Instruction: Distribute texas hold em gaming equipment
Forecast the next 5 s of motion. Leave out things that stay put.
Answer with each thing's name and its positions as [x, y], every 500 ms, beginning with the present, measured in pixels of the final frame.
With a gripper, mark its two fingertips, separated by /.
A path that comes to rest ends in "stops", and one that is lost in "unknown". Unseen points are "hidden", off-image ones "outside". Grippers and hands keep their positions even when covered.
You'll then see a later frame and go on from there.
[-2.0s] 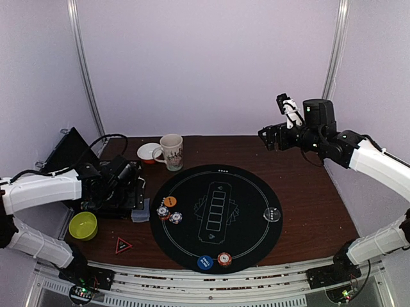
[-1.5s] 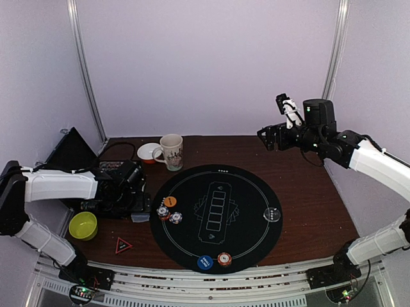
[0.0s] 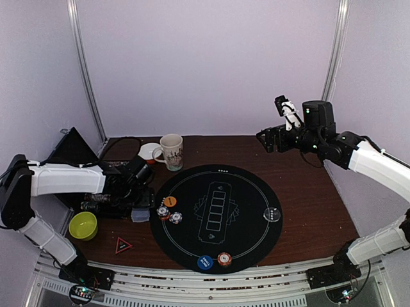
blue-backed card deck: [140, 210] [140, 210] [140, 210] [140, 210] [140, 209] [137, 214] [147, 201] [162, 182] [174, 173] [179, 174] [179, 176]
left gripper: [152, 207]/[152, 189] [150, 215]/[150, 198] [151, 219]/[151, 201] [151, 220]/[151, 202] [149, 217]/[149, 199] [142, 222]/[144, 204] [150, 210]/[154, 186] [161, 193]/[167, 162] [170, 186]/[178, 151] [175, 187]/[183, 151] [173, 188]/[183, 153]
right gripper: [256, 135]/[268, 152] [256, 136]/[268, 153] [256, 136]/[268, 153] [256, 137]/[268, 153] [256, 137]/[268, 153] [256, 137]/[268, 153] [242, 140]/[251, 152] [225, 143]/[229, 149] [202, 154]/[205, 158] [183, 164]/[186, 168] [178, 168]/[181, 172]

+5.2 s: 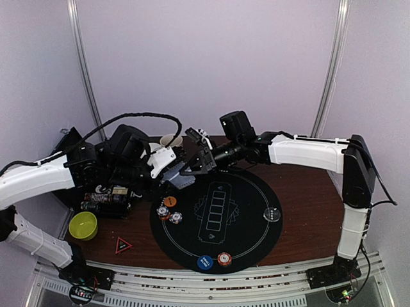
blue-backed card deck: [179, 177] [177, 180] [179, 182] [181, 183] [182, 182] [179, 181] [177, 180] [173, 179] [164, 178] [159, 178] [157, 177]
blue-backed playing card: hidden hidden hidden hidden hidden hidden [185, 172] [195, 154] [199, 145] [182, 172] [175, 179]
left gripper: [172, 189]/[183, 153] [174, 195]/[184, 157] [176, 196]/[187, 159] [177, 198]/[188, 162] [177, 196]/[189, 162] [175, 194]/[188, 161] [173, 192]/[187, 161] [169, 192]/[183, 161] [160, 192]/[173, 160] [155, 191]/[166, 157] [153, 190]/[165, 157]
right gripper: [179, 170]/[181, 174] [179, 174]/[181, 177] [179, 174]/[182, 178] [179, 175]/[182, 178] [180, 175]/[183, 179] [185, 173]/[186, 176] [189, 169]/[190, 171] [200, 151]/[201, 154] [204, 144]/[206, 147] [186, 173]/[187, 175] [179, 180]/[181, 182]

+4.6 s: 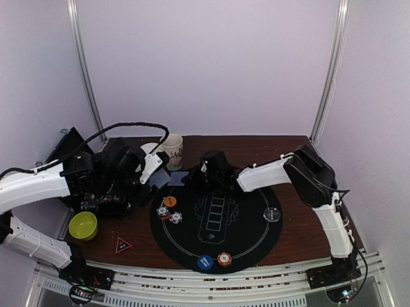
blue-backed playing card: hidden hidden hidden hidden hidden hidden hidden [189, 164] [241, 159] [268, 225] [258, 240]
left gripper: [154, 191]/[166, 157] [153, 190]/[165, 157] [154, 191]/[165, 157] [157, 190]/[170, 157] stops
right gripper: [182, 179]/[183, 181] [179, 180]/[180, 182] [177, 174]/[187, 184] [178, 152]/[182, 158] [172, 161]/[175, 166] [164, 175]/[167, 179] [173, 167]/[175, 170] [192, 159]/[194, 162] [245, 155]/[246, 158] [271, 223]/[272, 226] [263, 241]/[264, 243]

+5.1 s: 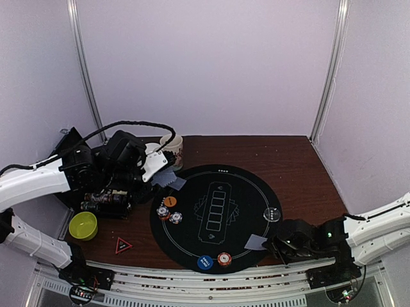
blue-backed card deck: [163, 177] [163, 177] [164, 178] [166, 179] [167, 179] [168, 179] [168, 179] [165, 176] [159, 172] [157, 170] [155, 169]
blue-backed playing card: hidden hidden hidden hidden hidden hidden [187, 163] [186, 166] [183, 171] [175, 178] [174, 180]
left gripper: [159, 189]/[172, 157] [158, 189]/[172, 157] [159, 191]/[174, 159] [160, 191]/[175, 160] [162, 192]/[177, 161] [163, 192]/[177, 160] [163, 191]/[177, 160] [160, 189]/[174, 157] [156, 185]/[167, 152] [154, 183]/[164, 150] [153, 182]/[162, 149]
right gripper: [262, 244]/[263, 246] [264, 243]/[271, 256] [223, 161]/[229, 169] [178, 171]/[181, 176] [172, 171]/[174, 175] [173, 168]/[175, 172] [185, 159]/[187, 162] [190, 160]/[191, 162] [188, 170]/[189, 172] [179, 176]/[180, 179] [179, 179]/[181, 182]

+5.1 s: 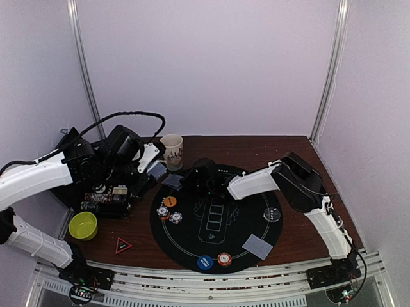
blue-backed playing card: hidden hidden hidden hidden hidden hidden hidden hidden [175, 164] [237, 162] [265, 216]
right gripper: [179, 180]/[181, 182] [180, 179]/[182, 183] [178, 177]/[184, 185] [180, 172]/[189, 183] [181, 158]/[184, 169] [165, 160]/[168, 166] [160, 165]/[162, 169] [160, 167]/[161, 169] [179, 159]/[181, 162] [245, 161]/[247, 164] [271, 217]/[273, 219]

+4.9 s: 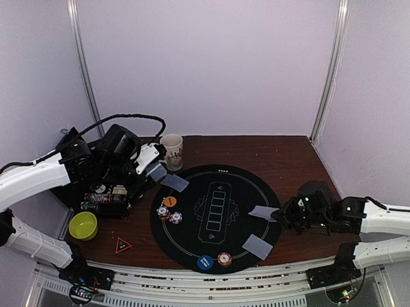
blue-backed playing card: [265, 213] [266, 231] [266, 237] [264, 239] stops
right gripper: [271, 214]/[272, 217] [273, 233]/[274, 235] [273, 239]/[276, 242] [274, 242]/[279, 250] [275, 245]/[282, 257] [266, 216]/[272, 223] [261, 224]/[271, 228] [258, 226]/[268, 227] [230, 193]/[238, 192] [161, 176]/[164, 180] [149, 168]/[152, 174]

